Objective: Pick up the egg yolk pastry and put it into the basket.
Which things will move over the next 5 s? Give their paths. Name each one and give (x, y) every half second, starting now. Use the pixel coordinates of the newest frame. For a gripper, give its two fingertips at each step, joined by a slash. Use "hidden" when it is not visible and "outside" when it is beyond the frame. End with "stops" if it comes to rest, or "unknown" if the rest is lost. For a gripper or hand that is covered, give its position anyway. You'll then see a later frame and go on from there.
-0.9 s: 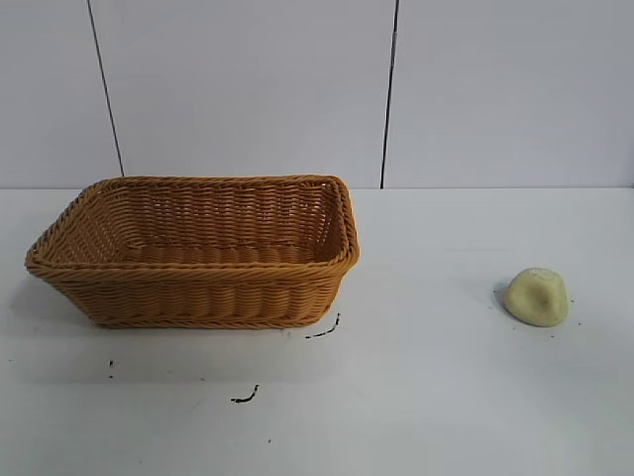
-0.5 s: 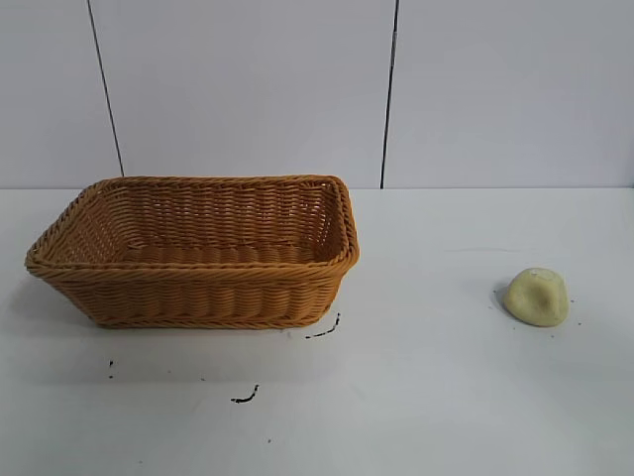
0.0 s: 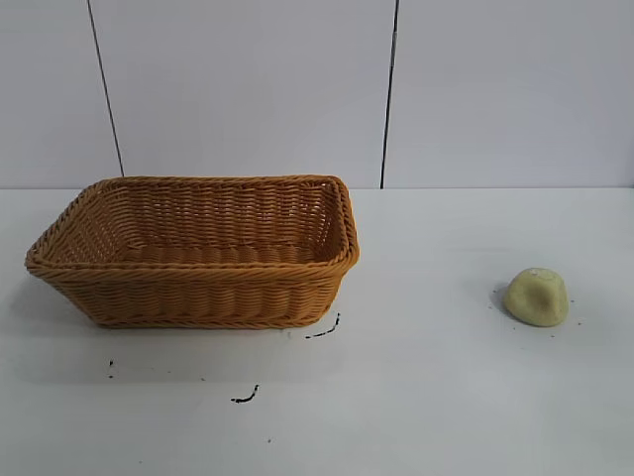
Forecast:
pale yellow egg yolk pastry: (537, 297) (537, 297) (537, 297) (537, 297) (537, 297) (537, 296) (540, 291) (547, 249) (555, 157) (472, 125) (365, 141)
robot's right gripper: outside outside (598, 146)/outside (554, 202)/(612, 202) (516, 272)/(568, 273) (509, 294)/(556, 294) (525, 294)/(540, 294) (530, 270)/(541, 271) (540, 142)/(551, 143) (464, 124)/(474, 125) (321, 116)/(331, 115)

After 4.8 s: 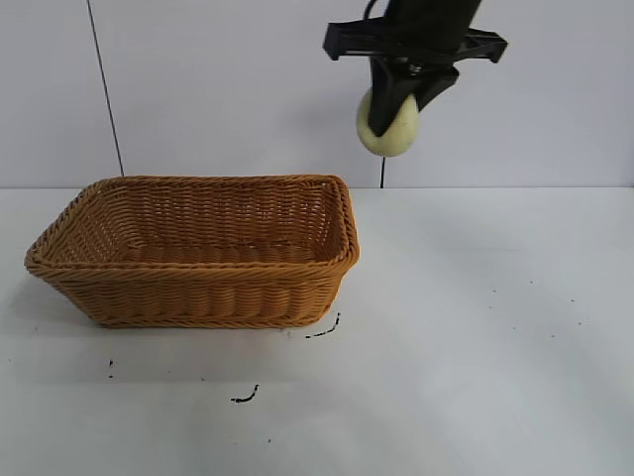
pale yellow egg yolk pastry: (387, 122) (316, 182) (245, 241) (238, 253) stops
robot's right gripper: (369, 124)/(379, 123) (243, 162)/(254, 160) (227, 239)/(237, 237) (212, 234)/(259, 221) (255, 118)/(307, 113) (431, 114)/(481, 111) (506, 113)/(558, 115) (559, 121)/(621, 123) outside outside outside

